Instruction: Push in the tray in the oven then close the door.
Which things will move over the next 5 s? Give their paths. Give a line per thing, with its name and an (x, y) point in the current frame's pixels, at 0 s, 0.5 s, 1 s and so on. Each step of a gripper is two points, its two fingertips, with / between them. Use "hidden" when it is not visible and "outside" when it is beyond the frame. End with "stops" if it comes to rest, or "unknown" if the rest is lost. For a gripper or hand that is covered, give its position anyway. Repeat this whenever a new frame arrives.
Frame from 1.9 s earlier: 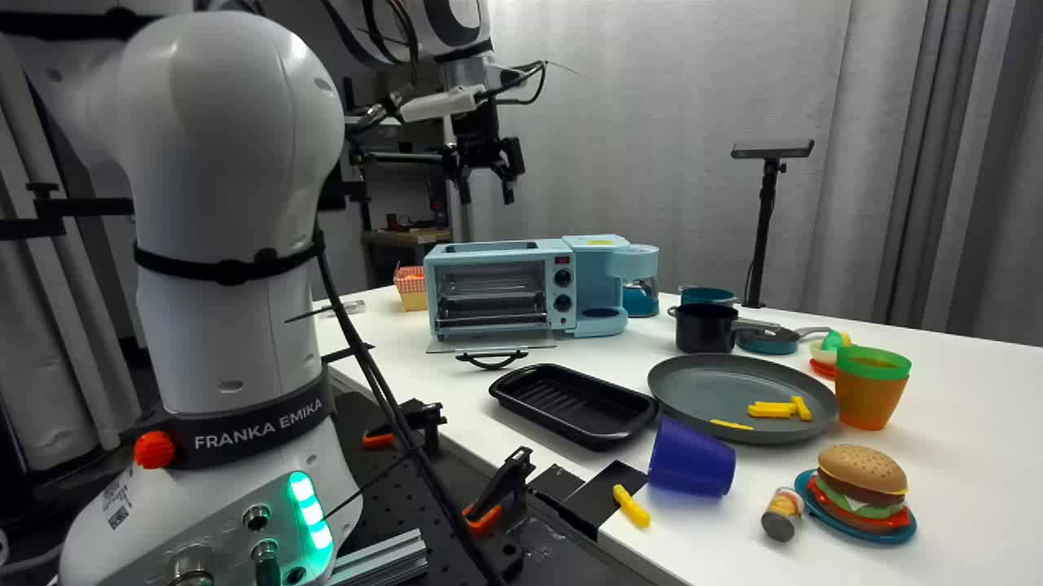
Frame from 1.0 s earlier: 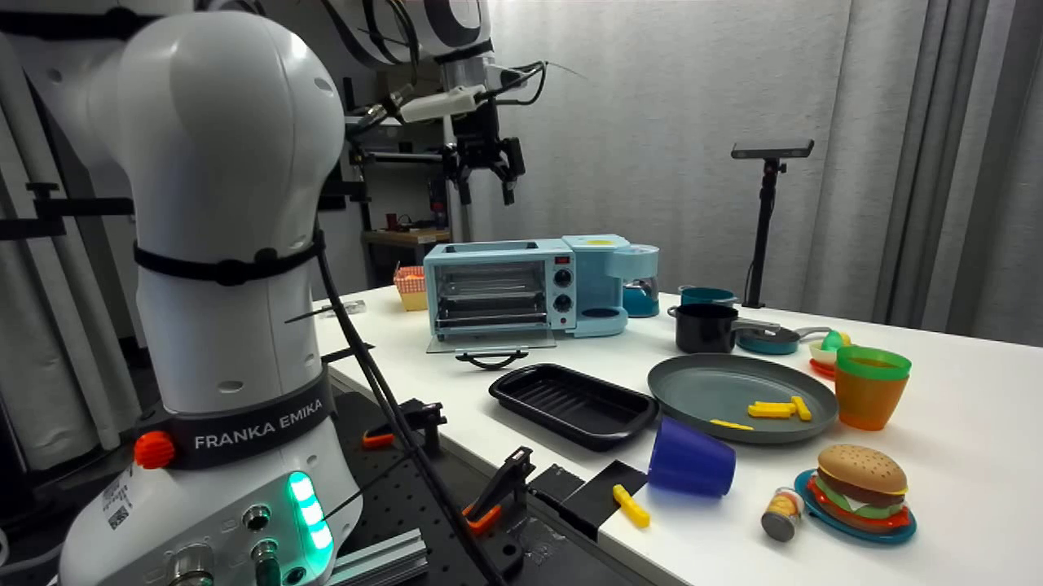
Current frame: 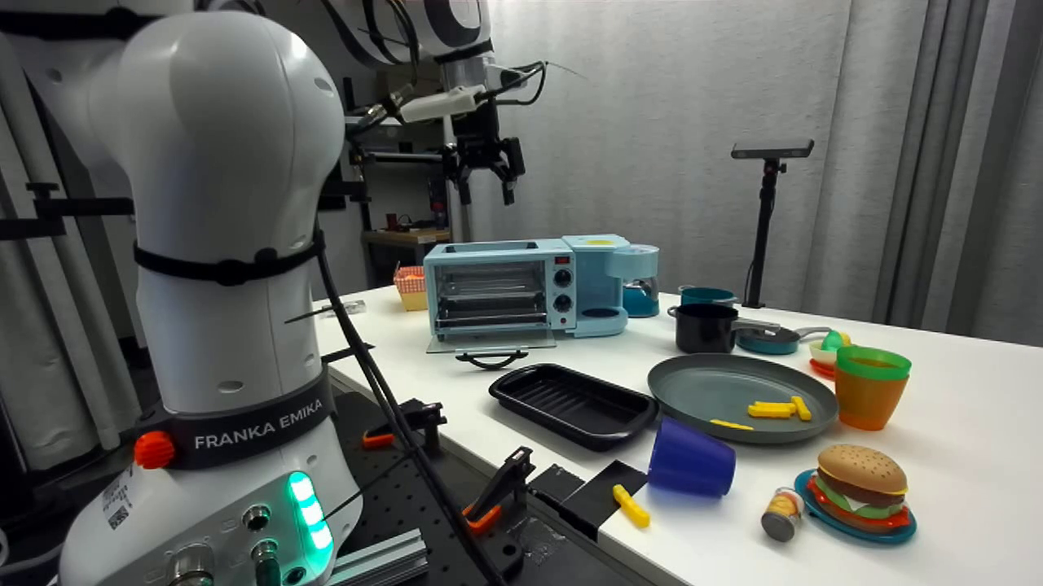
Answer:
gripper: (508, 204)/(469, 205) (509, 205)/(469, 206) (511, 219)/(472, 219) (515, 252)/(476, 249) (510, 287)/(478, 282) (498, 315)/(490, 313) (505, 326)/(505, 326) (513, 334)/(513, 334) (515, 342)/(515, 342) (521, 333)/(521, 333) (527, 324)/(527, 324)

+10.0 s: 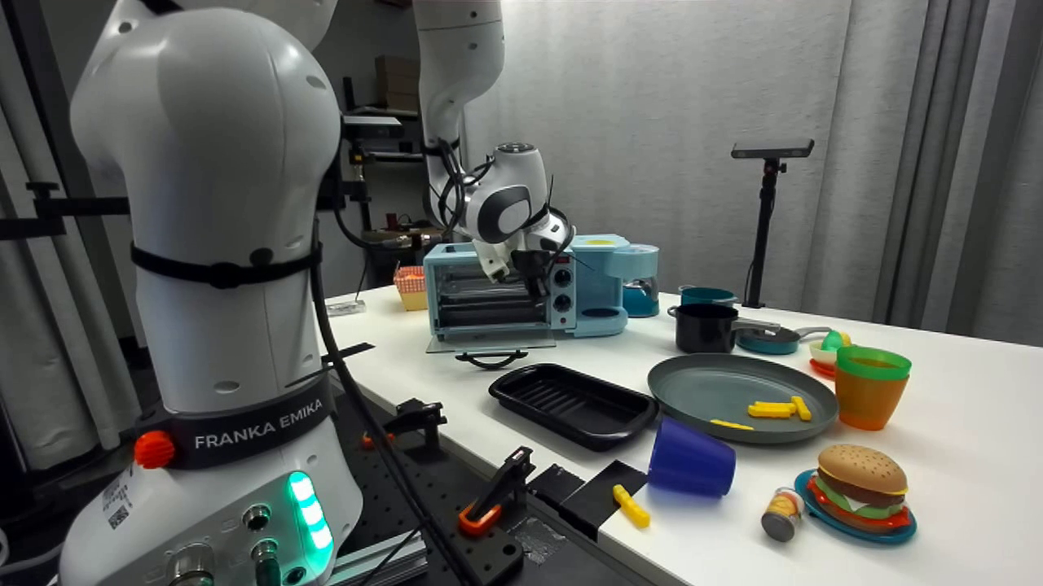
gripper: (537, 311)/(537, 311) (548, 310)/(548, 310) (554, 313)/(553, 313) (544, 326)/(544, 326) (532, 334)/(532, 334) (521, 339)/(520, 339) (527, 346)/(527, 346) (531, 350)/(531, 350) (545, 360)/(545, 360) (555, 361)/(555, 360) (555, 358)/(555, 358)

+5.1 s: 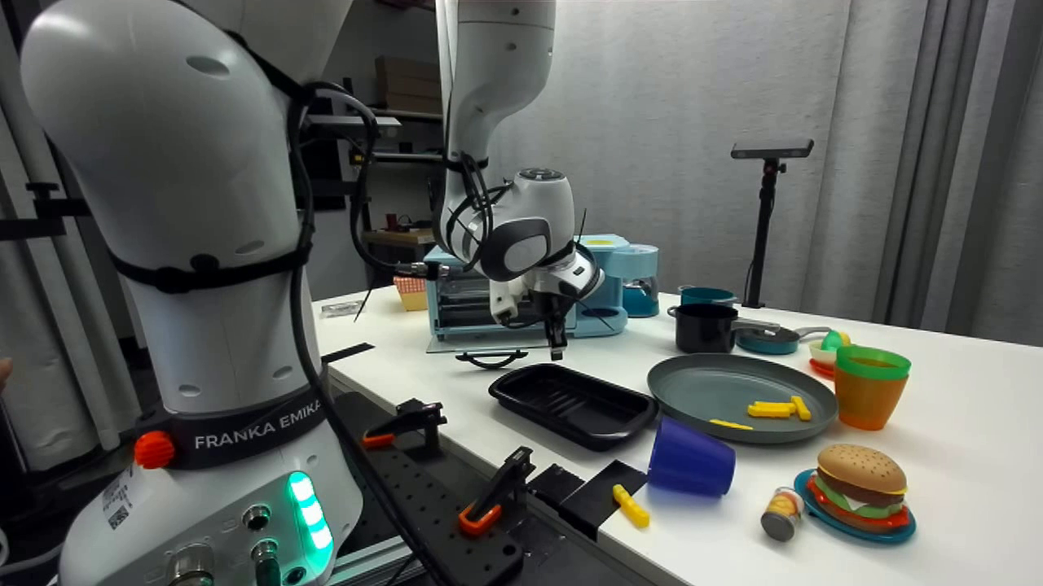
glass oven door with black handle: (491, 343) (493, 336) (494, 322) (494, 298) (492, 288) stops
gripper: (555, 357)/(555, 357) (556, 352)/(556, 351) (560, 327)/(560, 327) (545, 287)/(545, 286) (521, 276)/(521, 276) (519, 273)/(519, 273) (530, 252)/(530, 252) (522, 233)/(522, 233) (526, 217)/(525, 217) (523, 197)/(522, 197) (532, 183)/(514, 190)

